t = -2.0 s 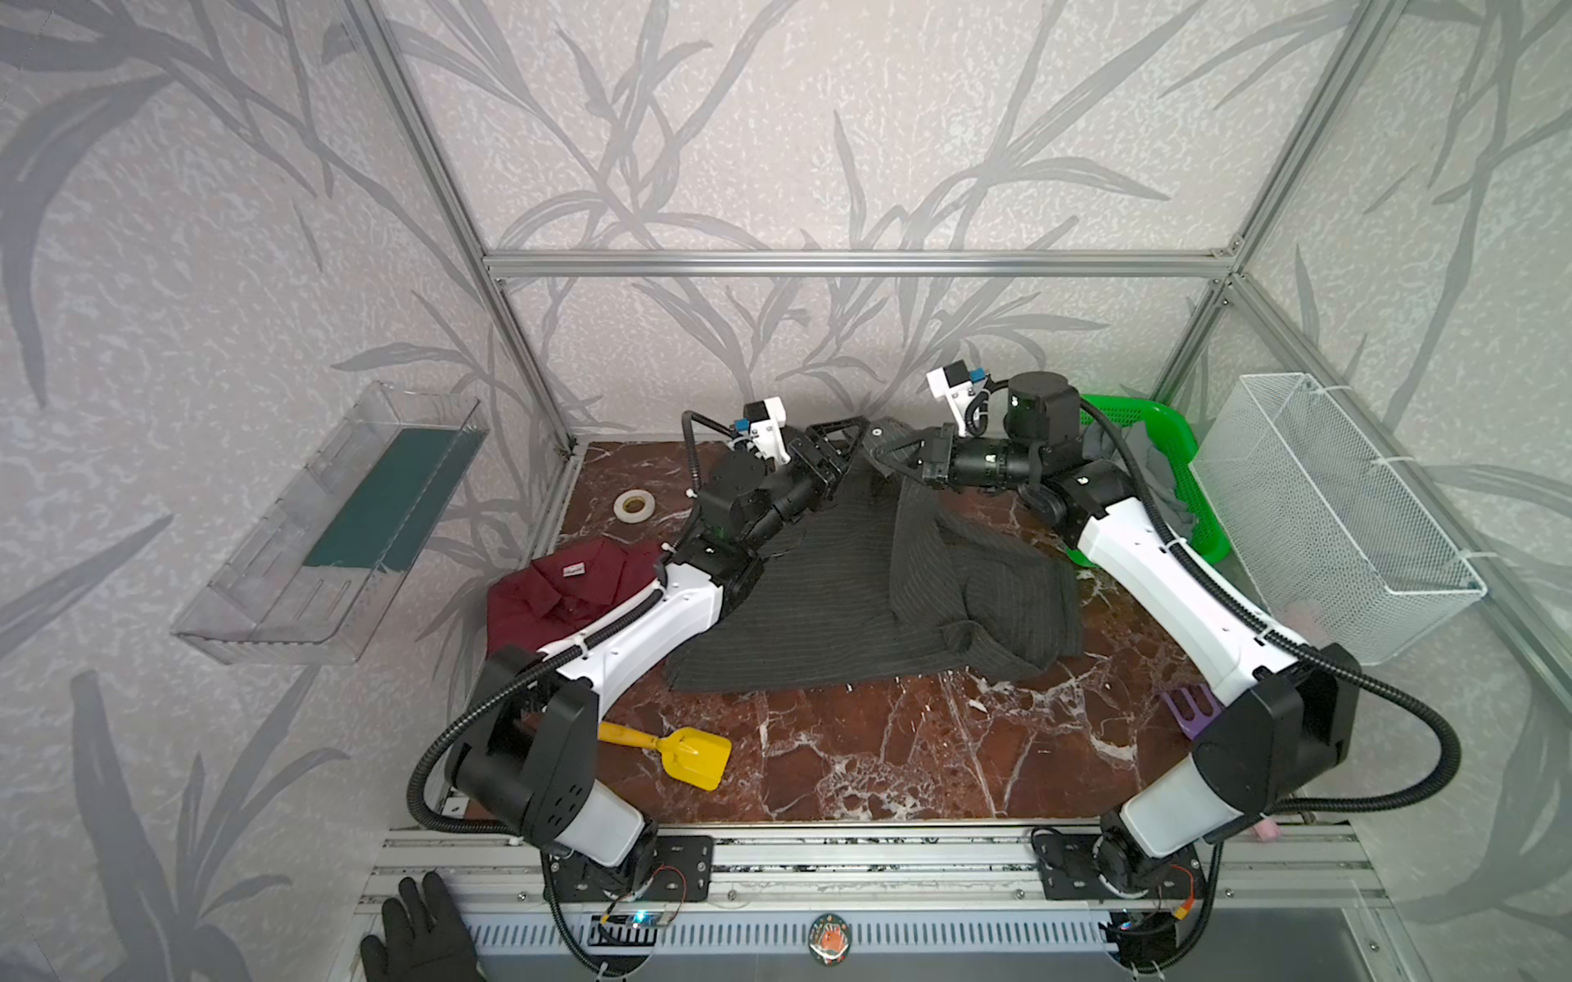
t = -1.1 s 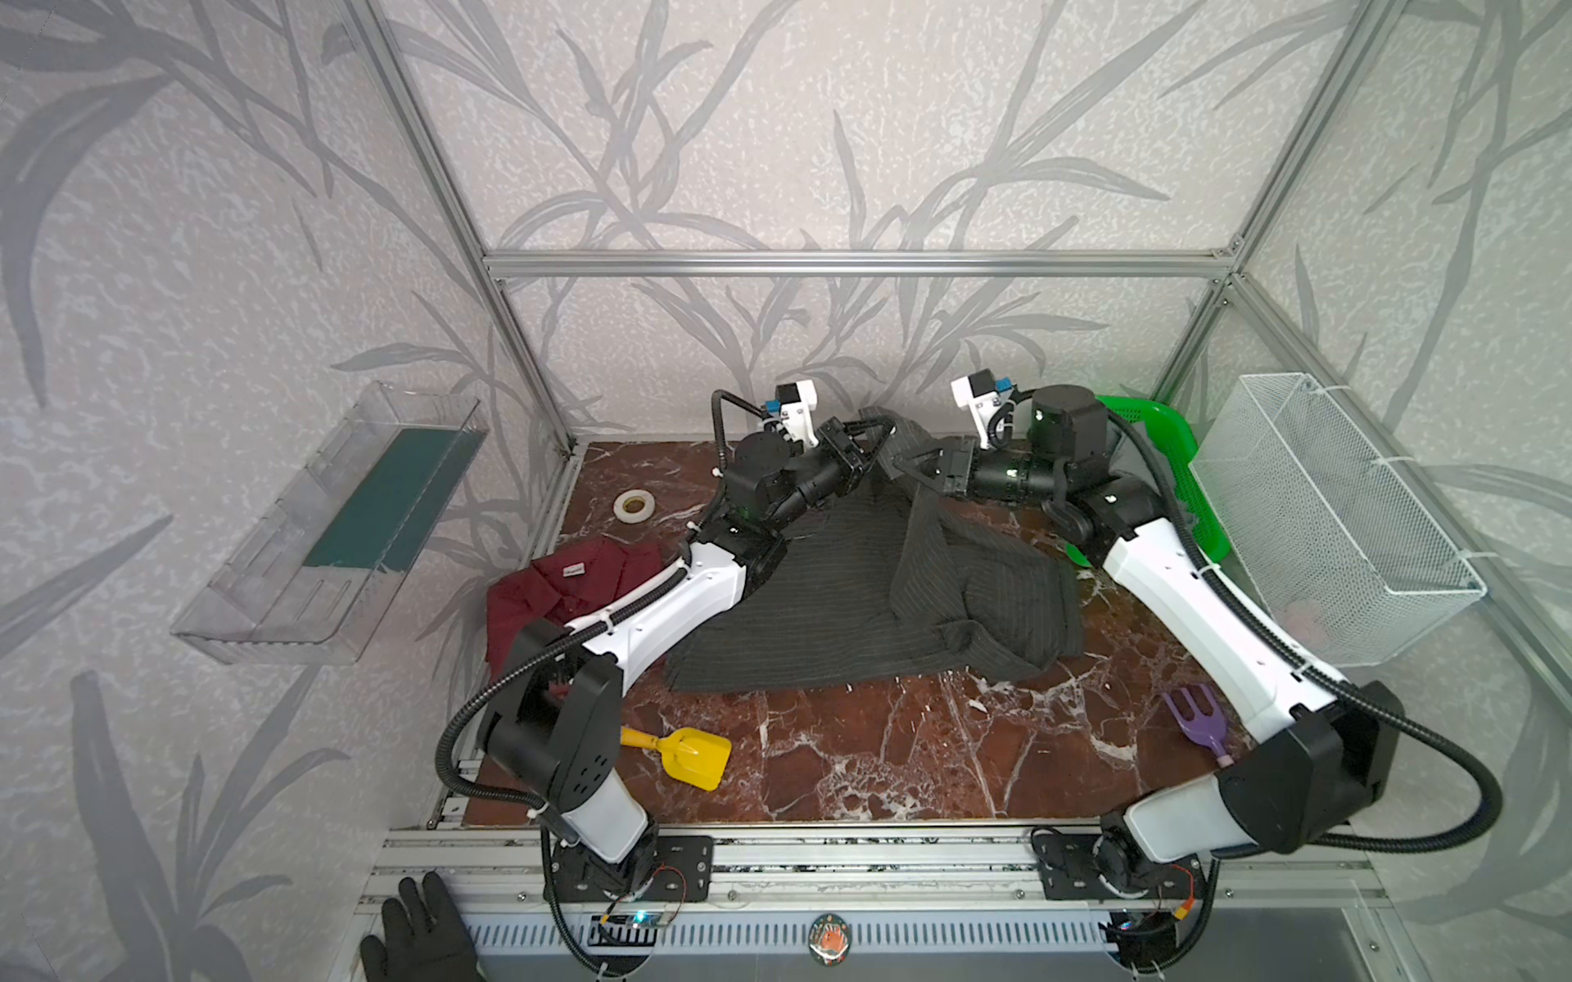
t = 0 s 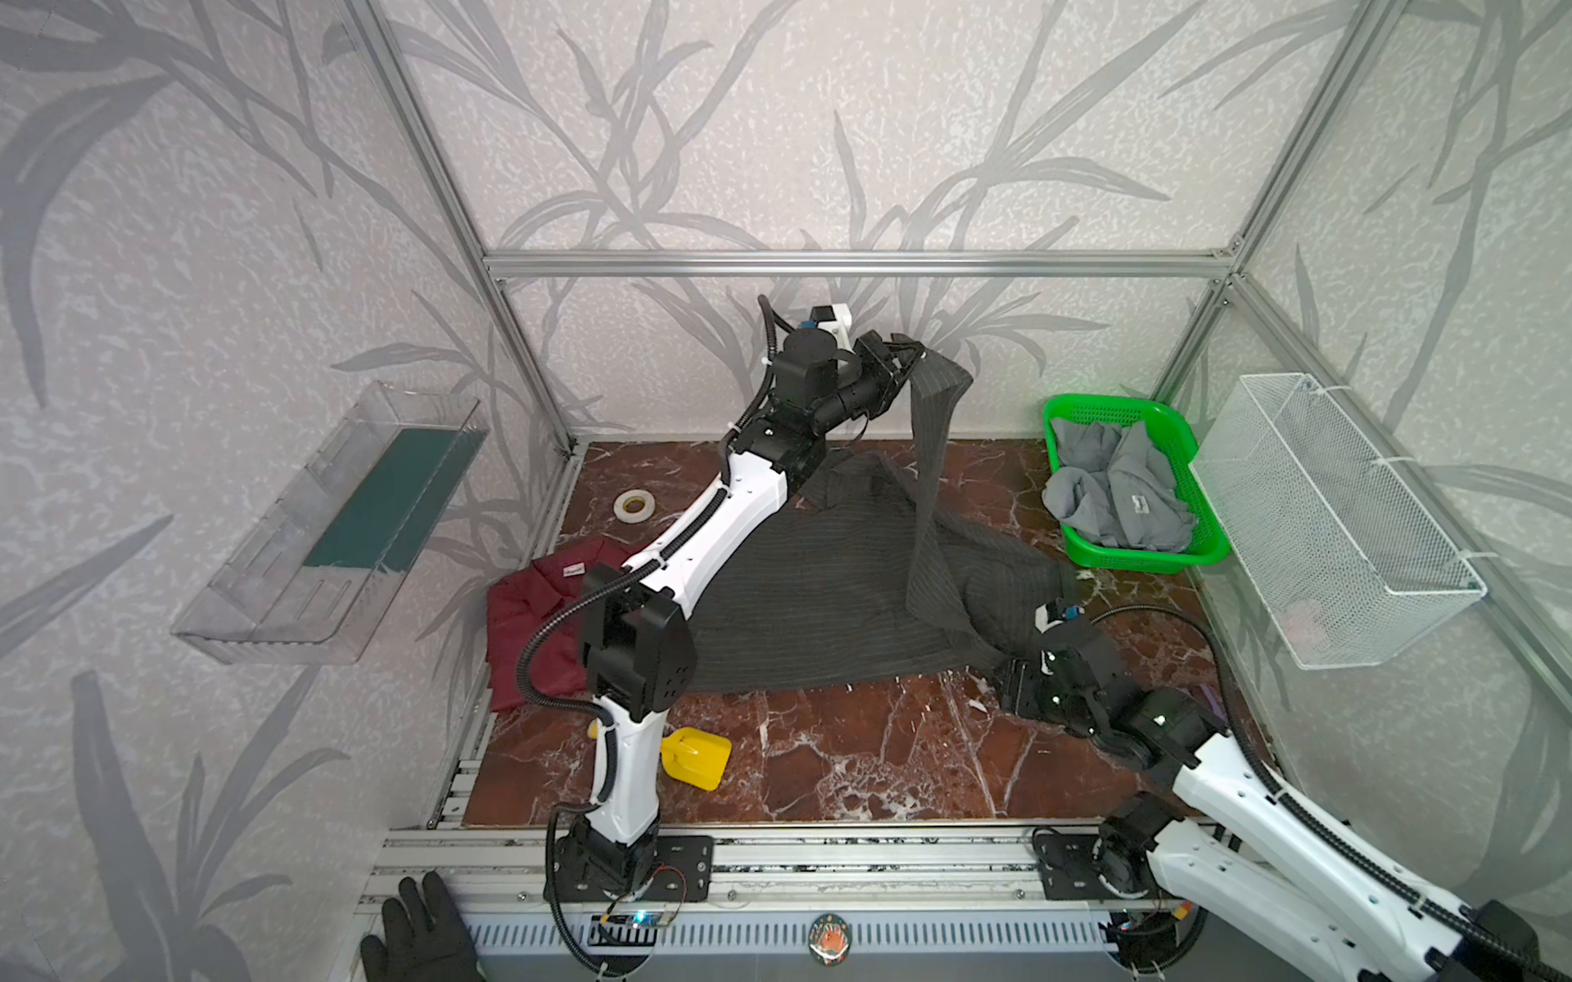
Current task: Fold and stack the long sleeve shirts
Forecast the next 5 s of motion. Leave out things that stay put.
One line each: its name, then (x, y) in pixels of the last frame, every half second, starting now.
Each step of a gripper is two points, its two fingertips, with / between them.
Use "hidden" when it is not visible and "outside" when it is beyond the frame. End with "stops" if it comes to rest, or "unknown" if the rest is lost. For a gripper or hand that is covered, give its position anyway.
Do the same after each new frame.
dark gray striped long sleeve shirt: (867, 572) (869, 567) (875, 567) (880, 565) (894, 540) (890, 547) (887, 551) (881, 563) (871, 584) stops
left gripper: (919, 344)/(924, 358) (933, 322)/(936, 339) (928, 346)/(931, 361) (925, 365)/(926, 380) (951, 282)/(955, 295) (951, 312)/(954, 324) (951, 330)/(953, 342) (916, 375)/(916, 386) (858, 460)/(856, 470) (818, 547)/(817, 558) (774, 622)/(771, 637)
right gripper: (1000, 673)/(997, 695) (995, 643)/(992, 670) (1005, 611)/(1002, 636) (1003, 624)/(998, 648) (978, 626)/(975, 651) (1000, 622)/(998, 646) (1011, 627)/(1009, 652) (1013, 633)/(1010, 657) (1032, 620)/(1027, 643) stops

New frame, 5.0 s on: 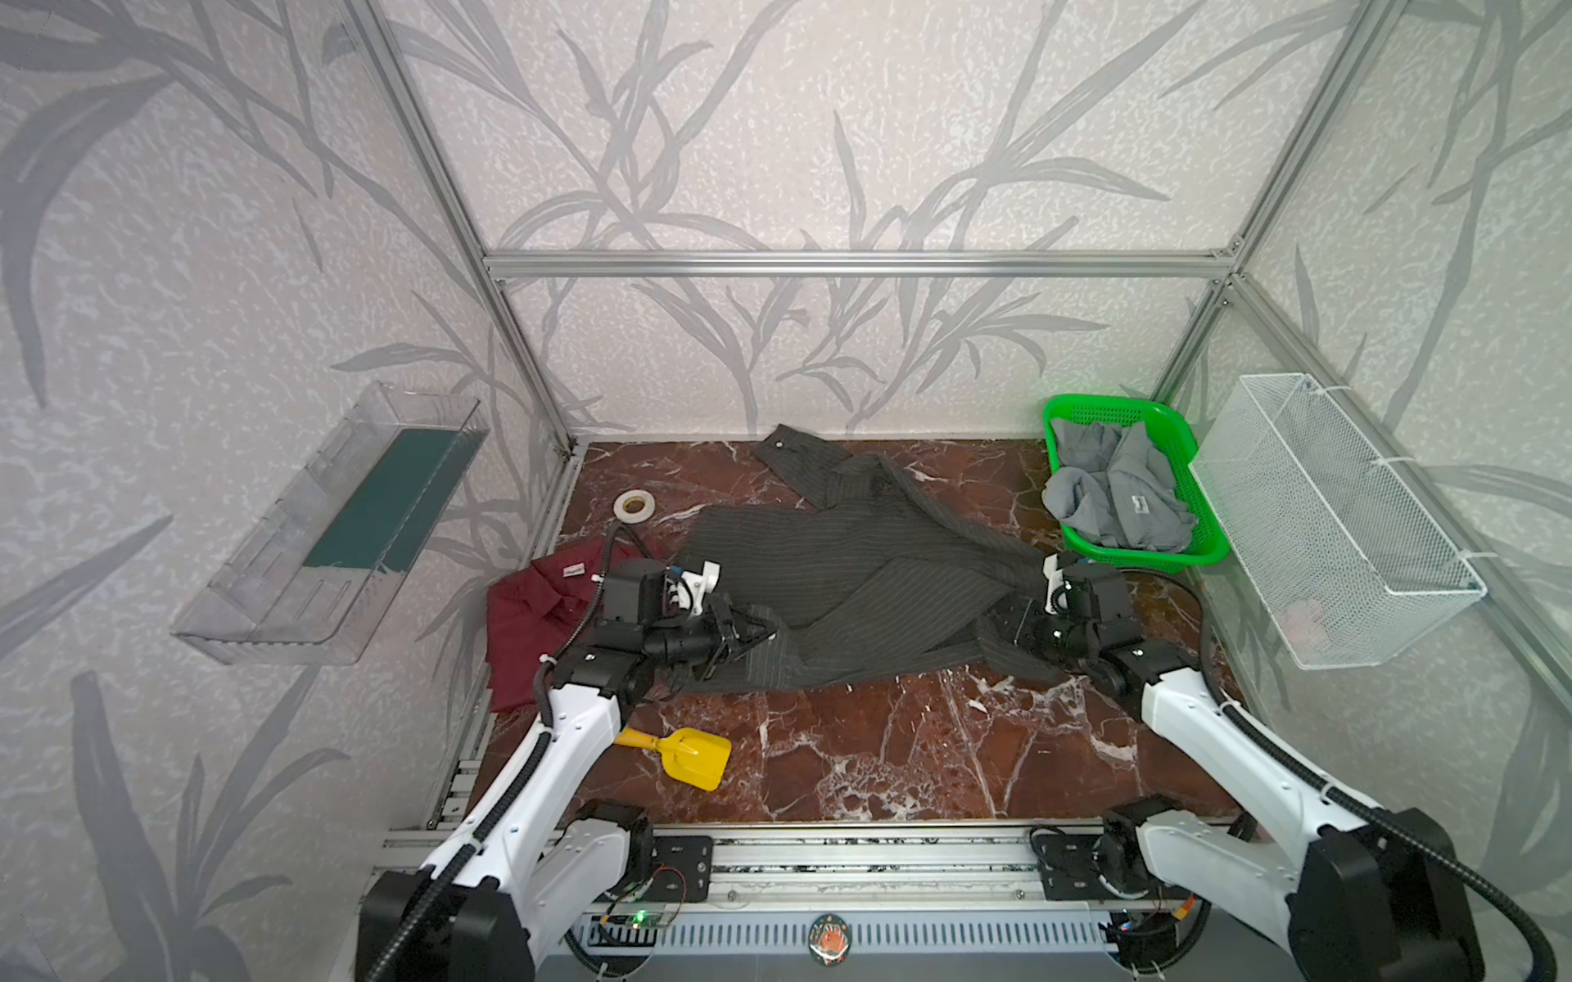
left gripper: (776, 624)/(774, 638) (743, 600)/(739, 617) (732, 588)/(727, 605) (741, 586)/(736, 605) (751, 585)/(748, 607) (763, 591)/(757, 616) (782, 624)/(757, 651) (786, 631)/(757, 658) (775, 627)/(746, 654) stops
right gripper: (1022, 624)/(1019, 646) (1017, 625)/(1013, 647) (1014, 627)/(1010, 649) (1018, 629)/(1014, 651) (1027, 630)/(1024, 652) (1035, 631)/(1034, 653) (1038, 631)/(1048, 653) (1031, 629)/(1045, 653) (1035, 619)/(1046, 643) (1042, 607)/(1046, 630) (987, 629)/(994, 652)

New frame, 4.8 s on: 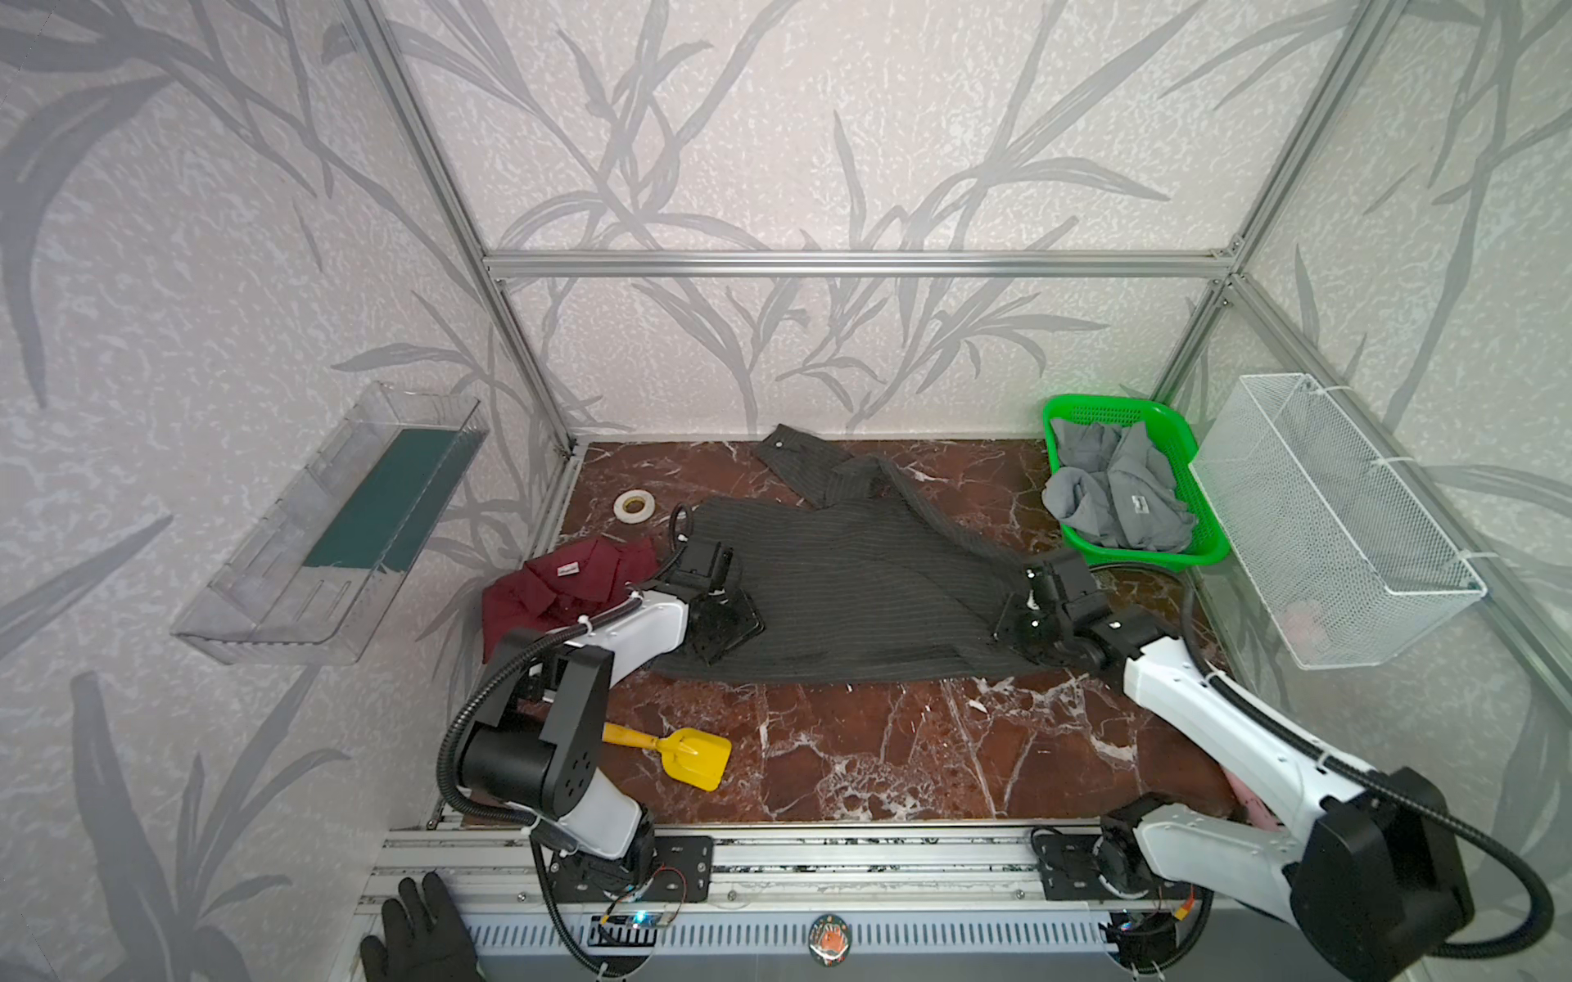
left gripper: (764, 624)/(734, 651) (764, 626)/(734, 653) (764, 626)/(734, 653) (764, 628)/(734, 653) (764, 628)/(734, 653) (764, 631)/(734, 655) (760, 604)/(739, 627) (757, 577)/(743, 599) (754, 541)/(747, 562) (753, 481)/(745, 501) (749, 472)/(738, 491)
right gripper: (997, 624)/(1000, 646) (973, 638)/(985, 660) (990, 611)/(1002, 633) (1019, 624)/(1027, 646) (1022, 636)/(1034, 658) (1039, 646)/(1054, 665) (1017, 639)/(1027, 658) (995, 632)/(1001, 651) (965, 596)/(968, 616) (904, 471)/(910, 493) (859, 463)/(867, 485)

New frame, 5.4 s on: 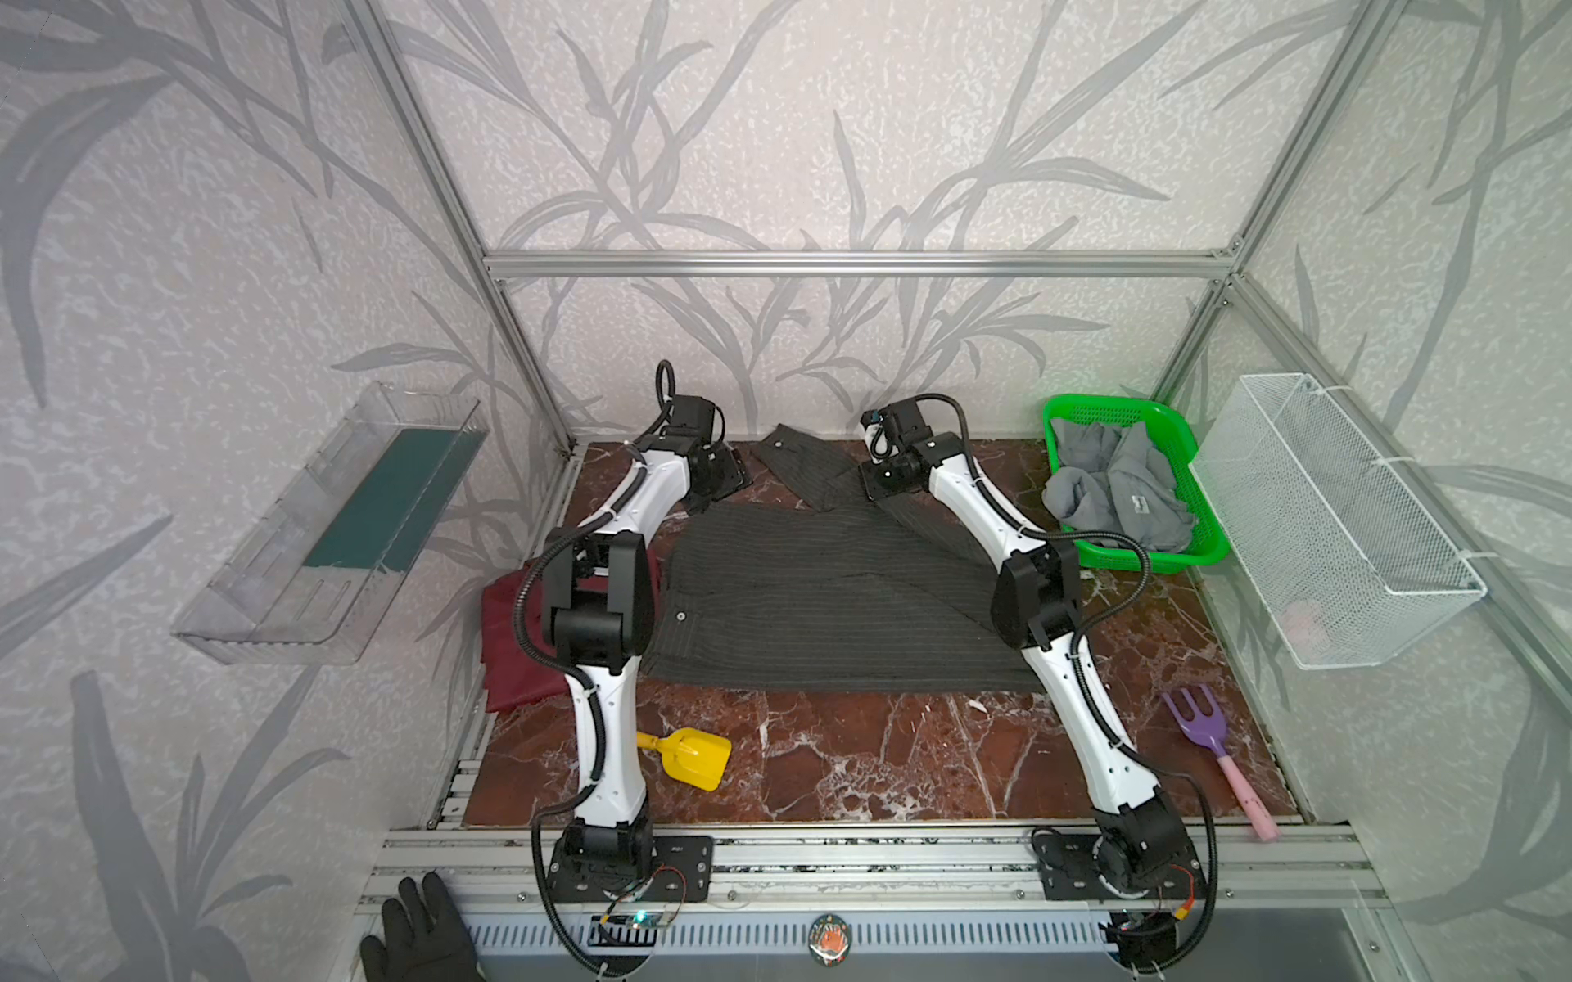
left gripper: (747, 474)/(734, 493) (739, 466)/(728, 486) (730, 457)/(722, 479) (729, 464)/(715, 487) (727, 484)/(705, 506) stops
right gripper: (865, 479)/(875, 498) (875, 476)/(883, 497) (885, 473)/(891, 496) (876, 473)/(885, 497) (855, 491)/(867, 513) (861, 490)/(872, 508) (867, 435)/(873, 451) (892, 336)/(893, 351) (908, 301)/(909, 315) stops

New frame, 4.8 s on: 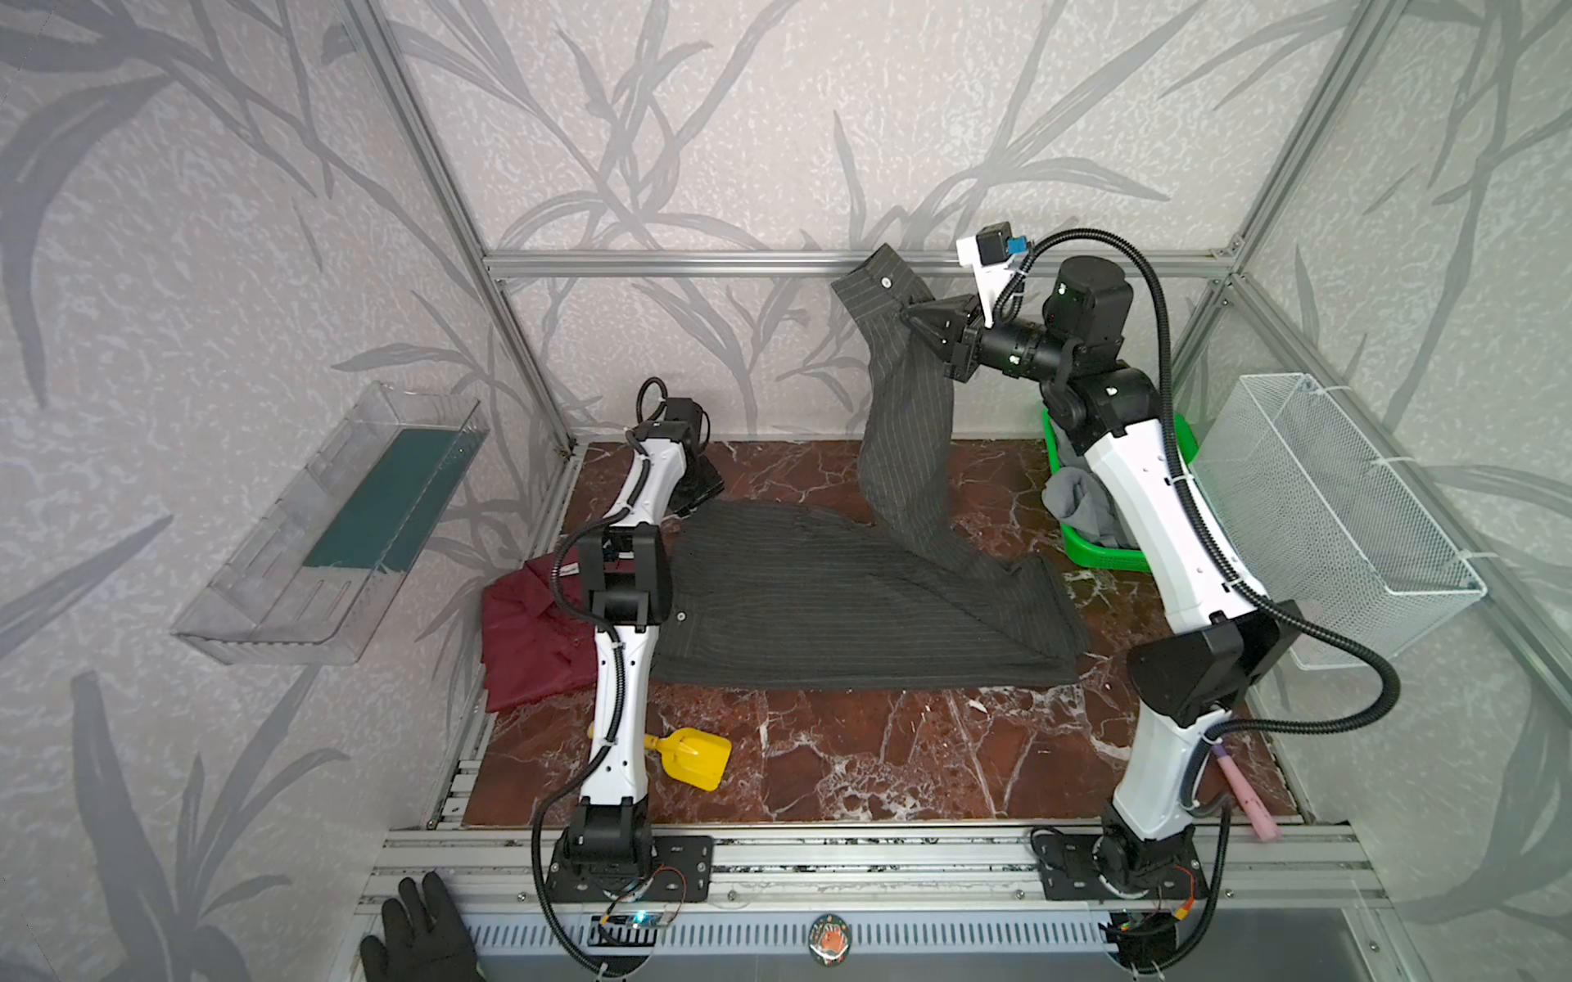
dark gray striped long sleeve shirt: (865, 562) (867, 562) (867, 564) (871, 567) (884, 579) (893, 596) (898, 607) (893, 612) (887, 614) stops
left gripper: (722, 484)/(703, 503) (722, 484)/(704, 503) (726, 484)/(711, 499) (709, 501)/(700, 516) (695, 552)/(688, 567) (702, 585)/(692, 600) (696, 605)/(686, 620) (688, 611)/(678, 626) (690, 592)/(680, 606) (695, 574)/(685, 589) (685, 604)/(675, 619)
right gripper: (901, 307)/(904, 319) (910, 309)/(912, 321) (925, 335)/(925, 347) (966, 367)/(964, 379) (1007, 403)/(1002, 415) (1028, 455)/(1023, 467) (1053, 495)/(1048, 507) (1063, 523)/(1058, 536) (1059, 562)/(1054, 574) (1059, 594)/(1054, 606) (1061, 599)/(1056, 611)

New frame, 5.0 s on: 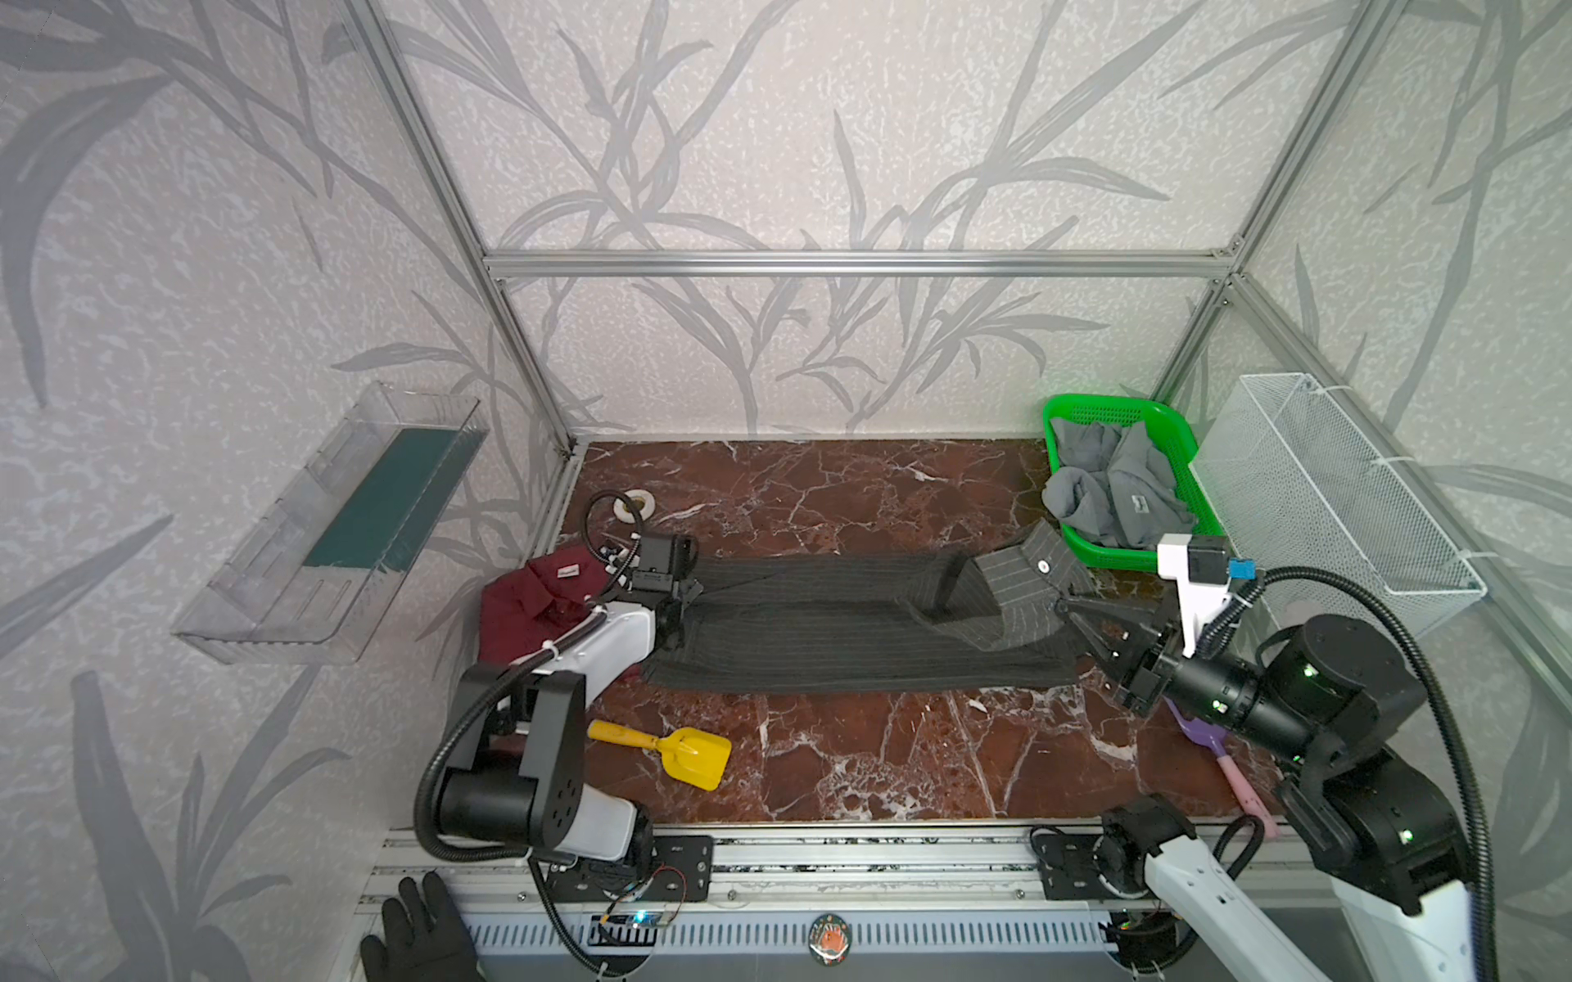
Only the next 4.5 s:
dark gray striped long sleeve shirt: (879, 619) (879, 617) (875, 621) (876, 628) (871, 623) (861, 618) (857, 617) (860, 609) (870, 628) (882, 655)
left gripper: (685, 604)/(675, 619) (684, 544)/(677, 566) (684, 522)/(679, 548) (685, 523)/(680, 550) (683, 527)/(675, 552) (667, 538)/(658, 563) (663, 543)/(651, 566) (661, 545)/(648, 567) (684, 542)/(671, 565) (721, 538)/(710, 564)
right gripper: (1061, 599)/(1056, 611) (1042, 576)/(1039, 589) (1013, 614)/(1011, 627) (956, 681)/(954, 693) (864, 614)/(865, 628) (775, 563)/(783, 577) (748, 547)/(757, 559) (813, 496)/(816, 511) (894, 643)/(893, 661) (941, 703)/(934, 738)

